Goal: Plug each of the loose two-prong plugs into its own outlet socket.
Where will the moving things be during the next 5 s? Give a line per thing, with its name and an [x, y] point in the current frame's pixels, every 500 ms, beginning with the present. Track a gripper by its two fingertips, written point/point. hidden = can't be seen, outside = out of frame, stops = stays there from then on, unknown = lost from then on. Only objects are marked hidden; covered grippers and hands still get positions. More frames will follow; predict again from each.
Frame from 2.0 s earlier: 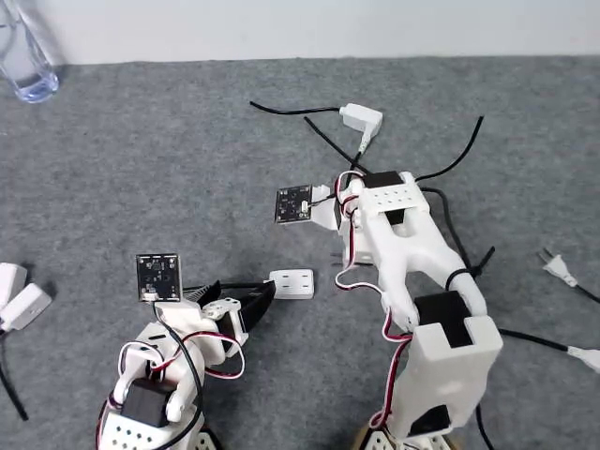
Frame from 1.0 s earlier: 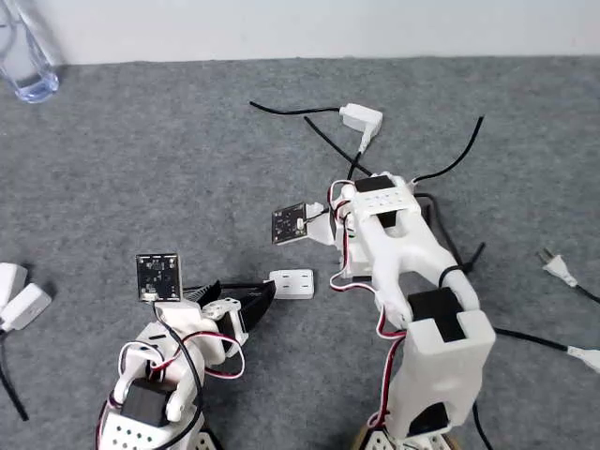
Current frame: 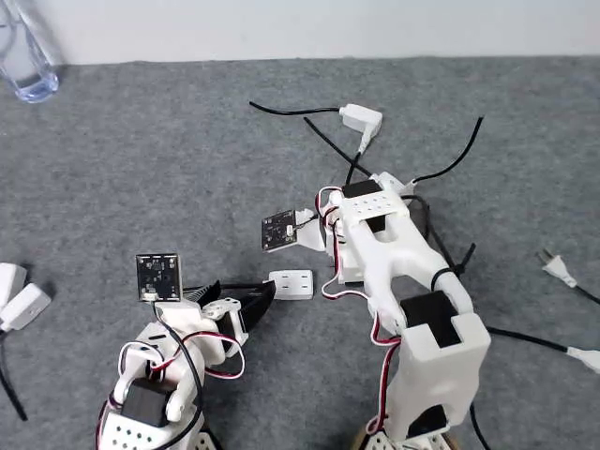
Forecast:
white two-prong plug with black cord: hidden [340, 276] hidden hidden hidden hidden [378, 274] stops
right gripper: [350, 268]/[352, 282] [343, 268]/[347, 289] [345, 256]/[355, 293] [364, 245]/[384, 267] [434, 234]/[446, 261] [408, 250]/[421, 263] [382, 265]/[396, 265] [379, 279]/[398, 258] [383, 272]/[404, 260] [388, 260]/[408, 264] [392, 252]/[411, 270]

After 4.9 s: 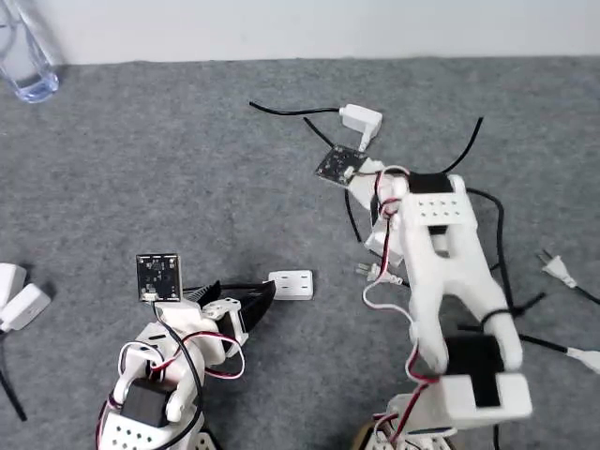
white two-prong plug with black cord: [378, 274] [378, 274] [380, 280] [379, 291] [379, 295] [379, 295] [377, 294] [375, 292] [374, 292] [372, 290] [372, 286]
right gripper: [392, 250]/[412, 268] [392, 258]/[410, 277] [390, 264]/[403, 282] [385, 271]/[394, 288] [384, 274]/[389, 299] [384, 279]/[392, 319] [382, 284]/[387, 315] [380, 286]/[382, 307] [378, 285]/[381, 305] [377, 283]/[380, 302] [375, 278]/[377, 295]

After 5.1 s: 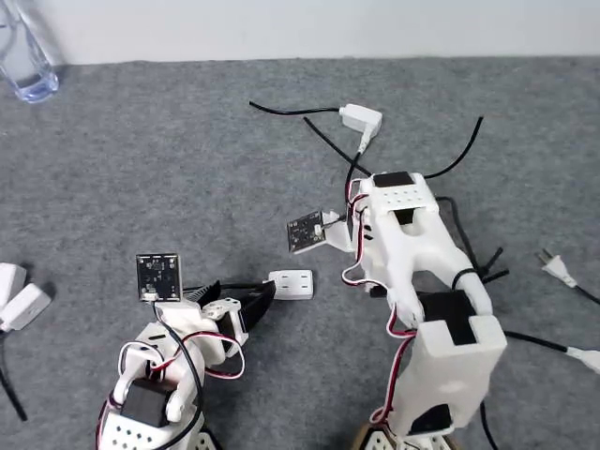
white two-prong plug with black cord: [372, 285] hidden [377, 296] [377, 297] [377, 299] hidden hidden hidden hidden hidden hidden
right gripper: [375, 277]/[377, 293] [376, 275]/[379, 292] [381, 288]/[384, 307] [379, 288]/[383, 306] [378, 289]/[381, 306] [375, 288]/[378, 305] [370, 286]/[373, 305] [365, 282]/[369, 301] [363, 275]/[366, 293] [360, 268]/[362, 285] [359, 265]/[360, 282]

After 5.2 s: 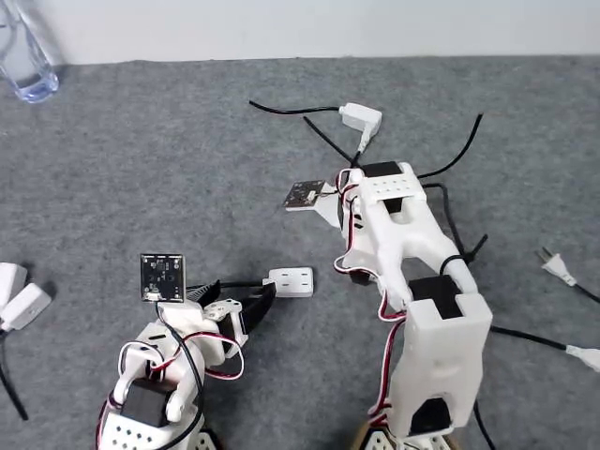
left gripper: [218, 280]/[274, 283] [218, 280]/[274, 283] [248, 278]/[302, 288] [265, 275]/[318, 288] [259, 273]/[313, 283] [256, 272]/[310, 280] [256, 272]/[310, 280] [256, 272]/[310, 280] [253, 270]/[307, 281] stops
right gripper: [358, 265]/[360, 282] [356, 270]/[359, 287] [352, 275]/[356, 292] [348, 279]/[352, 296] [345, 283]/[349, 300] [334, 290]/[339, 307] [318, 297]/[324, 313] [328, 288]/[334, 305] [316, 283]/[323, 299] [312, 276]/[319, 292] [310, 272]/[316, 287]

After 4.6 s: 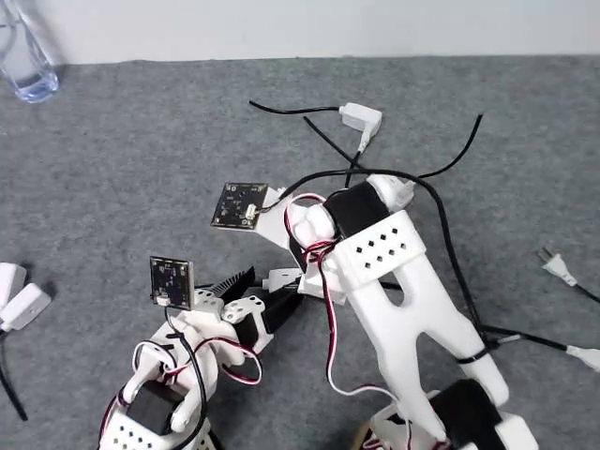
white two-prong plug with black cord: hidden hidden hidden hidden [326, 273] [368, 286] [371, 291] [366, 292] hidden hidden hidden
right gripper: [311, 275]/[318, 290] [309, 272]/[315, 287] [314, 270]/[318, 286] [319, 268]/[322, 284] [332, 269]/[333, 287] [374, 285]/[376, 305] [377, 290]/[379, 311] [369, 290]/[371, 311] [357, 282]/[360, 302] stops

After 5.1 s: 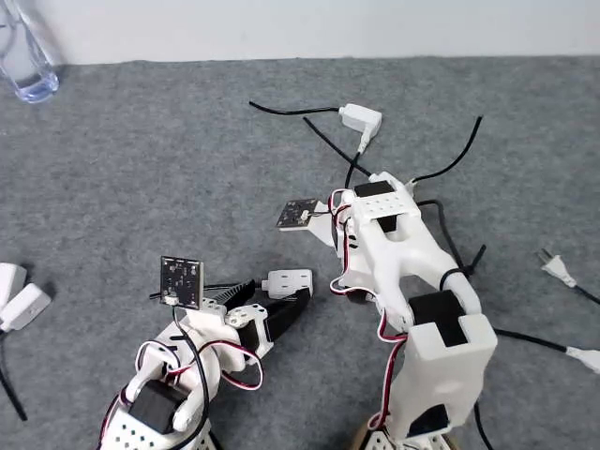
left gripper: [253, 279]/[308, 289] [253, 279]/[308, 289] [253, 279]/[308, 289] [252, 278]/[307, 288] [252, 277]/[306, 287] [252, 278]/[307, 288] [252, 278]/[307, 288] [239, 280]/[294, 285] [183, 284]/[234, 269] [173, 290]/[225, 271] [170, 292]/[221, 272]
right gripper: [353, 281]/[357, 300] [344, 295]/[349, 314] [306, 306]/[312, 324] [308, 290]/[313, 308] [308, 283]/[312, 300] [308, 280]/[312, 297] [309, 278]/[311, 295] [311, 274]/[313, 291] [317, 272]/[317, 290] [316, 270]/[320, 287] [313, 266]/[318, 282]

